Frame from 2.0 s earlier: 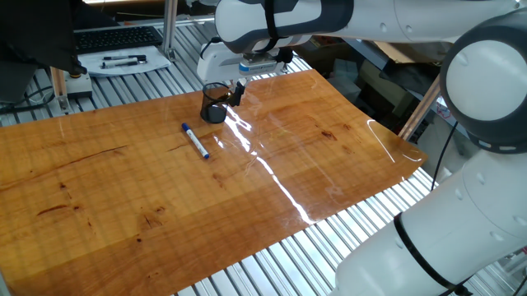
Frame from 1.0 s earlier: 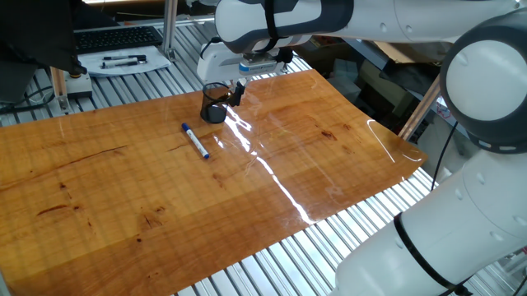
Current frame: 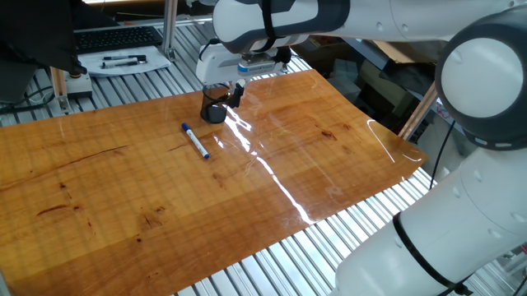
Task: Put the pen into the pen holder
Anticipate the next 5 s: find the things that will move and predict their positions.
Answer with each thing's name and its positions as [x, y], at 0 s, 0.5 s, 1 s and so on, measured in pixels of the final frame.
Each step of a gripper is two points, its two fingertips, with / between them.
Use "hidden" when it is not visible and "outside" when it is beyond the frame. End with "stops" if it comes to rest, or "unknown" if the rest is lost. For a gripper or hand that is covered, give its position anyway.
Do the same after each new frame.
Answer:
robot gripper: [231, 108]/[236, 107] [230, 109]/[235, 109] [228, 112]/[233, 111] [230, 113]/[235, 113] [228, 117]/[233, 115] [225, 120]/[230, 118] [223, 121]/[228, 119] [219, 123]/[224, 122] [217, 123]/[222, 121] [216, 124]/[221, 123] [214, 125]/[219, 124]

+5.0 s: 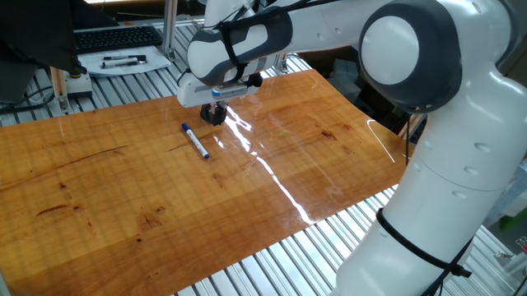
robot gripper: [214, 125]/[219, 124] [214, 125]/[219, 124] [214, 124]/[219, 123] [213, 125]/[218, 124] [212, 126]/[217, 125] [212, 126]/[217, 125] [210, 123]/[215, 123] [208, 123]/[213, 122] [207, 128]/[211, 127] [204, 137]/[209, 135] [201, 143]/[206, 141]

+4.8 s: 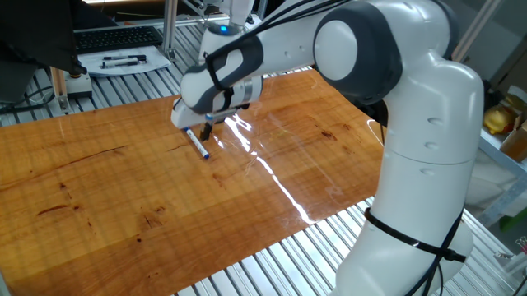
robot gripper: [202, 141]/[207, 140] [201, 146]/[206, 144] [200, 146]/[207, 144] [200, 146]/[207, 144] [195, 148]/[212, 143] [190, 149]/[217, 141] [189, 152]/[218, 143] [189, 154]/[218, 145] stops

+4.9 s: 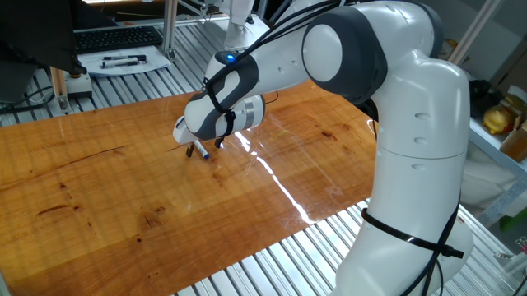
white marker pen with blue cap: [196, 141] [196, 141] [196, 141] [196, 141] [197, 141] [197, 141] [196, 139] [195, 137] [196, 133] [197, 123] [203, 107]
robot gripper: [189, 157]/[217, 148] [189, 157]/[217, 148] [189, 157]/[217, 148] [192, 156]/[215, 149] [199, 154]/[208, 151] [200, 154]/[207, 151] [200, 152]/[206, 149] [199, 149]/[206, 147] [199, 145]/[206, 143] [201, 135]/[209, 132] [206, 118]/[214, 116]

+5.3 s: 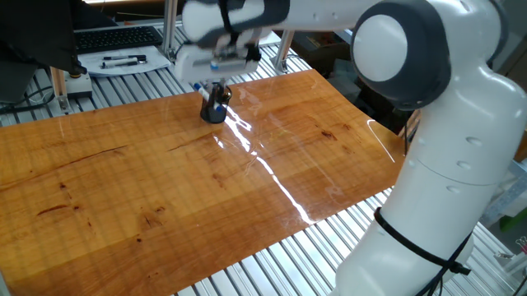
white marker pen with blue cap: [207, 97] [214, 93] [217, 90] [218, 92] [221, 92] [224, 94] [228, 98] [230, 97] [230, 92] [230, 89] [228, 88]
robot gripper: [210, 108]/[217, 105] [217, 99]/[225, 96] [220, 96]/[226, 91] [221, 97]/[228, 91] [223, 98]/[230, 91] [227, 98]/[234, 92] [232, 100]/[238, 95] [233, 99]/[240, 95] [234, 95]/[240, 90] stops

